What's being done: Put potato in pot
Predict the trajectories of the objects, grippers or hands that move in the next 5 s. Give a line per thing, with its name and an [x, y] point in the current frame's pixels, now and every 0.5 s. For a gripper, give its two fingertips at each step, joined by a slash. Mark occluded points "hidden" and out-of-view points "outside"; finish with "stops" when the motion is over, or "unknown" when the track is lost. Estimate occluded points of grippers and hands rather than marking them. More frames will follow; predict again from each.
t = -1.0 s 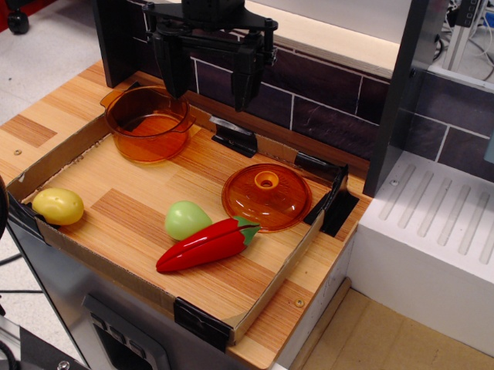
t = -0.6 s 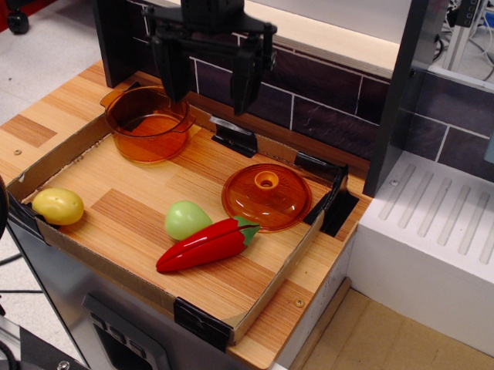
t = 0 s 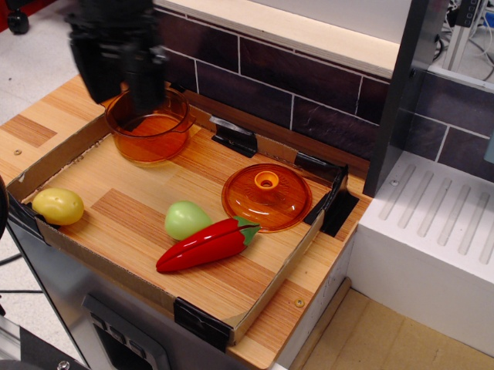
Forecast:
yellow potato: [58, 207] [58, 207] [58, 207] [58, 207] [58, 207] [61, 192] [86, 123] [127, 80] [145, 126] [159, 122] [164, 126]
black robot gripper: [101, 102]/[148, 110] [60, 108]/[86, 123] [53, 149]/[73, 171] [59, 174]/[77, 200] [63, 198]/[80, 227] [70, 190]/[89, 213] [90, 121]/[118, 137] [126, 75]/[159, 86] [132, 97]/[170, 107] [131, 89]/[172, 98] [109, 61]/[151, 66]

